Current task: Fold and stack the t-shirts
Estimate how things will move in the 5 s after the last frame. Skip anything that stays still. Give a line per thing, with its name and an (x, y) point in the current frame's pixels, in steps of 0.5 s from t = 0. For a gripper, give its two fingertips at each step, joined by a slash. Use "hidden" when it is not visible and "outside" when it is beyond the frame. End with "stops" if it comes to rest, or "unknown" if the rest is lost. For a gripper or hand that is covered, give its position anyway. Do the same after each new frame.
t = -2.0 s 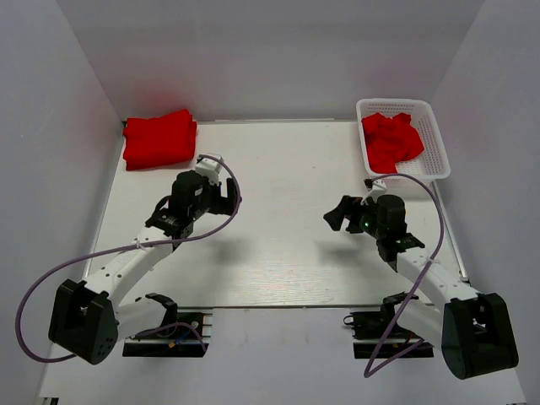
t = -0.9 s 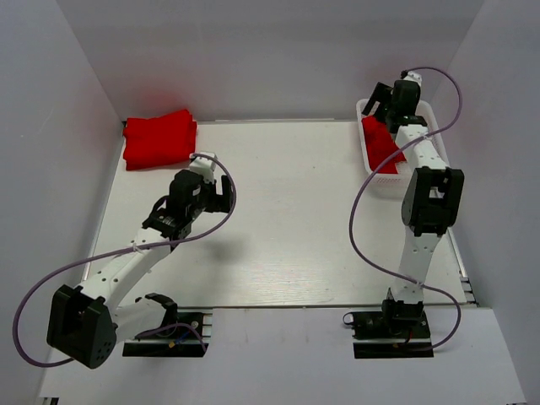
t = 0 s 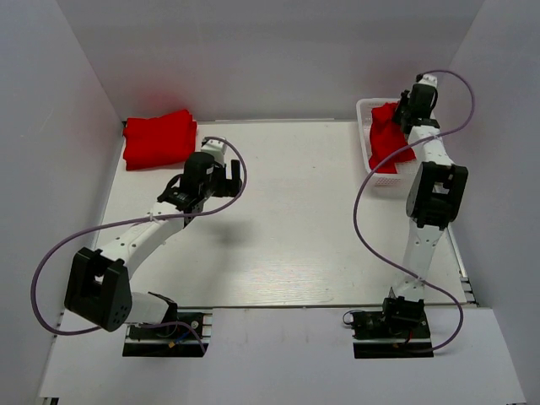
red t-shirt: (390, 138) (380, 93) (304, 144) (283, 206) (283, 206) (283, 206) (283, 207) (282, 207) (282, 193) (284, 159) (292, 143)
robot's left gripper: (214, 179)/(240, 182) (202, 188)/(229, 188) (188, 199)/(215, 196) (205, 210)/(231, 209) (224, 229)/(247, 230) (240, 219)/(248, 219) (243, 225)/(243, 225) (238, 226)/(238, 226) (214, 172)/(214, 172) (197, 116)/(197, 116) (141, 56)/(141, 56)
robot's right gripper: (397, 114)/(401, 115) (382, 57)/(387, 56) (298, 129)/(300, 126) (309, 186)/(328, 181) (321, 213)/(342, 212) (303, 223)/(321, 218) (290, 219)/(306, 218) (292, 214)/(292, 214) (337, 180)/(337, 180) (374, 129)/(374, 129) (418, 83)/(418, 83)

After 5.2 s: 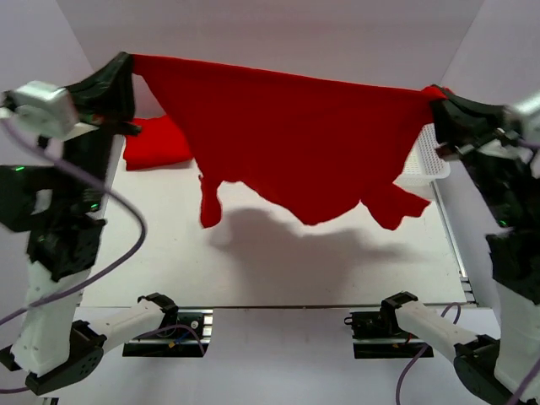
red t-shirt: (294, 141) (285, 188) (294, 216) (296, 216) (296, 212) (297, 211) (290, 216) (267, 222) (265, 224) (265, 220) (265, 212)
robot's left gripper: (124, 49)/(124, 49) (106, 32)/(106, 32) (231, 91)/(233, 91) (215, 123)/(238, 128) (232, 138)/(256, 142) (232, 150)/(253, 153) (203, 205)/(227, 199) (202, 263)/(228, 257) (188, 218)/(215, 211) (180, 213)/(203, 205) (188, 184)/(210, 177)
robot's right gripper: (431, 82)/(431, 82) (452, 72)/(452, 72) (334, 107)/(334, 107) (317, 131)/(339, 125) (312, 173)/(333, 170) (317, 205)/(338, 207) (301, 190)/(321, 189) (258, 183)/(273, 174) (280, 167)/(301, 159) (300, 199)/(322, 197) (315, 184)/(336, 185)

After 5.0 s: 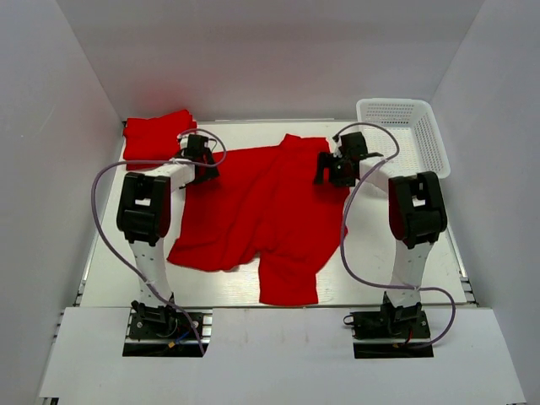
red t-shirt: (265, 212) (273, 207) (279, 202) (280, 201) (281, 198) (283, 192) (283, 192) (283, 192) (281, 193) (280, 193) (282, 198)
robot's left gripper: (188, 184)/(210, 177) (197, 161)/(219, 157) (207, 155)/(229, 153) (191, 155)/(216, 150) (171, 222)/(195, 211) (168, 244)/(192, 229) (178, 248)/(193, 238) (191, 238)/(191, 238) (190, 247)/(190, 247) (190, 246)/(190, 246) (188, 255)/(188, 255)
robot's right gripper: (315, 184)/(336, 185) (325, 161)/(347, 160) (322, 153)/(342, 149) (314, 172)/(336, 166) (316, 193)/(338, 192) (318, 176)/(341, 175) (314, 188)/(337, 184) (321, 221)/(345, 219) (324, 266)/(350, 267) (328, 272)/(328, 272) (358, 270)/(358, 270)

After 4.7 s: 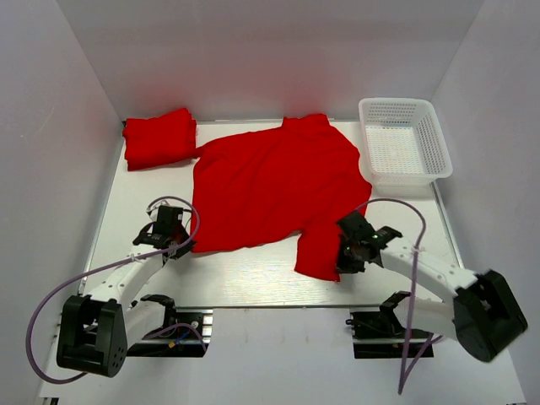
red t-shirt: (281, 193) (283, 201) (280, 195) (278, 187) (278, 181) (280, 176) (281, 175) (282, 175) (282, 175) (281, 183) (277, 210)
robot's left gripper: (189, 247)/(189, 247) (189, 260)/(189, 260) (193, 245)/(193, 245) (188, 211)/(188, 211) (187, 198)/(187, 198) (190, 183)/(190, 183) (190, 183)/(190, 183) (177, 185)/(196, 170) (191, 186)/(211, 172) (204, 204)/(225, 192) (190, 241)/(213, 229)
robot's right gripper: (337, 270)/(337, 270) (362, 278)/(362, 278) (350, 246)/(350, 246) (348, 198)/(348, 198) (351, 176)/(351, 176) (355, 158)/(355, 158) (346, 152)/(346, 152) (322, 146)/(346, 147) (319, 172)/(342, 171) (319, 193)/(342, 196) (321, 230)/(343, 235)

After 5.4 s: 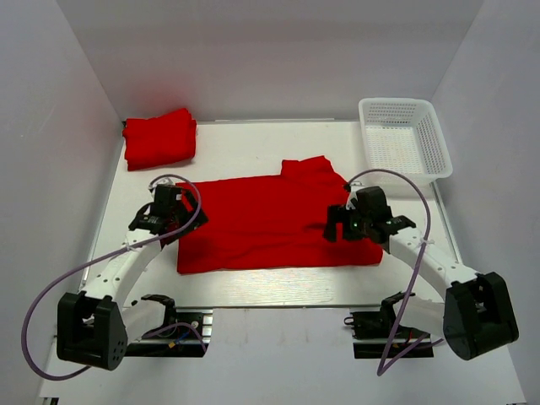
robot's left gripper: (181, 233)/(204, 219) (174, 216)/(197, 201) (176, 220)/(200, 206) (178, 217)/(201, 204) (179, 216)/(202, 203) (174, 208)/(197, 195) (170, 197)/(192, 186) (171, 193)/(188, 184) (180, 183)/(183, 181) (185, 182)/(185, 182) (185, 182)/(185, 182)
robot's right gripper: (323, 234)/(347, 231) (330, 237)/(354, 229) (336, 222)/(337, 222) (321, 205)/(321, 205) (307, 196)/(318, 192) (284, 179)/(305, 171) (305, 143)/(327, 142) (312, 145)/(334, 145) (311, 146)/(332, 146) (313, 156)/(328, 156) (319, 157)/(319, 157)

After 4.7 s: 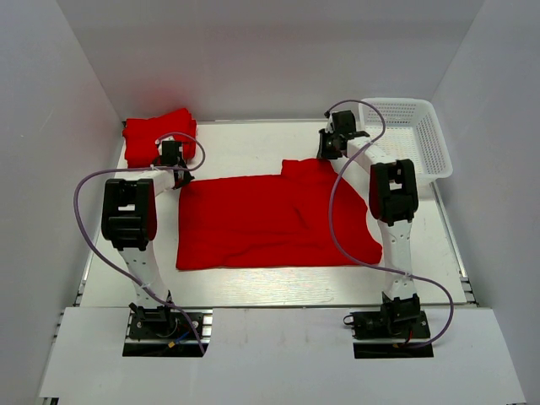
red t-shirt: (278, 219) (278, 219) (278, 211) (278, 205) (277, 213) (276, 220) stops
robot's left gripper: (185, 182)/(185, 182) (186, 182)/(186, 182) (185, 166)/(185, 166) (188, 165)/(188, 165) (183, 183)/(183, 183) (176, 188)/(176, 188) (166, 200)/(182, 192) (153, 193)/(176, 179) (195, 198)/(215, 188) (192, 202)/(213, 192) (190, 203)/(212, 192)
robot's right gripper: (318, 157)/(320, 157) (319, 154)/(319, 154) (322, 135)/(322, 135) (325, 144)/(325, 144) (338, 170)/(338, 170) (343, 201)/(343, 201) (334, 227)/(345, 228) (328, 213)/(350, 213) (321, 197)/(341, 196) (314, 197)/(332, 195) (319, 196)/(319, 196)

